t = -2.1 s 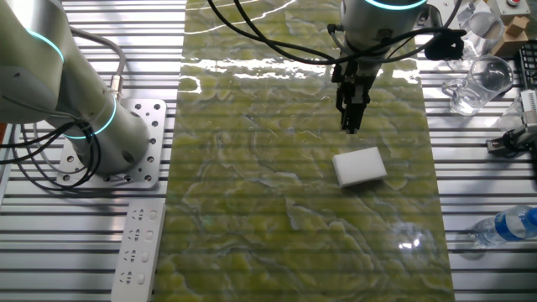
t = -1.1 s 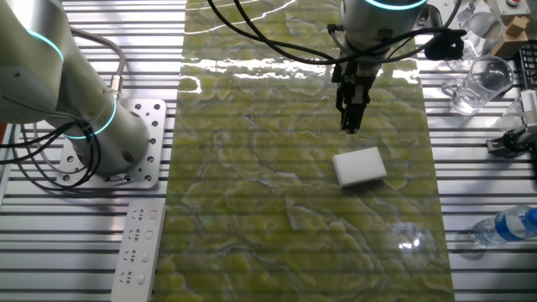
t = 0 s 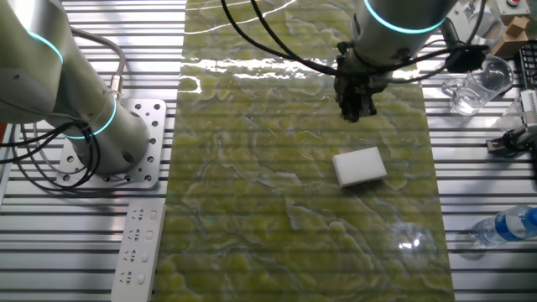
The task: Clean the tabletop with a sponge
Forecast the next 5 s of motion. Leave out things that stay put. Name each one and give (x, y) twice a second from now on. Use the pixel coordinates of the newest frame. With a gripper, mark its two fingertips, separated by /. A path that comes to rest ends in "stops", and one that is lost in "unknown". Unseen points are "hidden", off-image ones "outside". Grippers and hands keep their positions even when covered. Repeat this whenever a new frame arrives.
gripper: (340, 102)/(344, 116) (341, 112)/(341, 112) (344, 116)/(344, 116) (347, 132)/(347, 132) (343, 138)/(343, 138) (344, 139)/(344, 139) (344, 139)/(344, 139) (343, 139)/(343, 139) (343, 139)/(344, 140) (346, 141)/(351, 150) (354, 146)/(365, 164)

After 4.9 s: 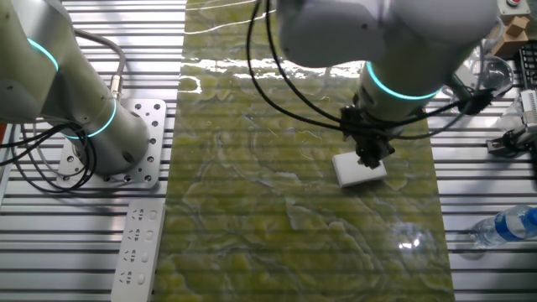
gripper: (353, 145)/(363, 161) (353, 151)/(364, 167) (349, 147)/(368, 177) (352, 153)/(367, 177) (352, 155)/(365, 178) (352, 156)/(364, 179) (351, 157)/(364, 179) (353, 162)/(361, 176) (355, 167)/(358, 172) (355, 166)/(356, 167) (352, 162)/(353, 164)

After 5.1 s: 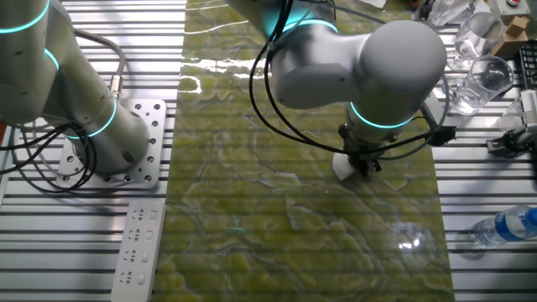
white sponge: (355, 161) (352, 156) (349, 150) (347, 147) (347, 144) (346, 140) (346, 137) (346, 140) stops
gripper: (352, 162)/(353, 164) (349, 156)/(349, 158) (348, 150)/(348, 151) (346, 148)/(347, 150) (345, 147)/(346, 148) (345, 141)/(345, 143) (345, 137)/(346, 138) (345, 138)/(345, 140) (346, 145)/(346, 147) stops

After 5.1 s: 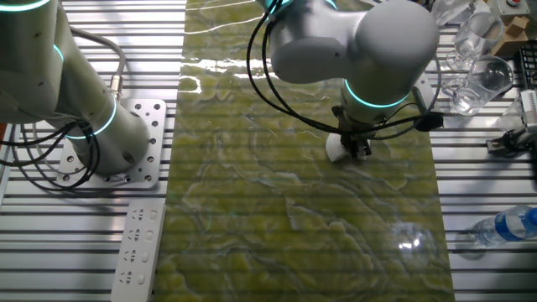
white sponge: (347, 143) (347, 143) (347, 143) (347, 146) (347, 154) (344, 155) (343, 157) (343, 159) stops
gripper: (346, 145)/(347, 147) (346, 141)/(347, 142) (346, 140)/(347, 142) (347, 147)/(347, 149) (346, 154)/(347, 156) (342, 155)/(343, 157) (342, 156)/(343, 157) (340, 154)/(345, 161) (337, 152)/(347, 167) stops

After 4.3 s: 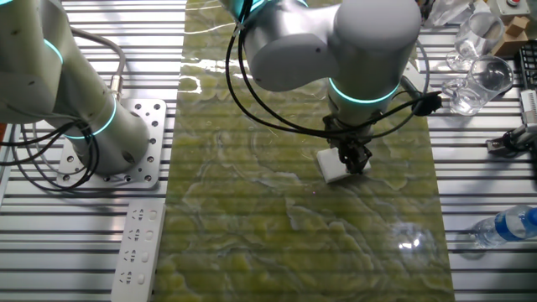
gripper: (335, 149)/(349, 169) (335, 148)/(349, 170) (338, 155)/(343, 162) (341, 160)/(341, 160) (339, 161)/(339, 161) stops

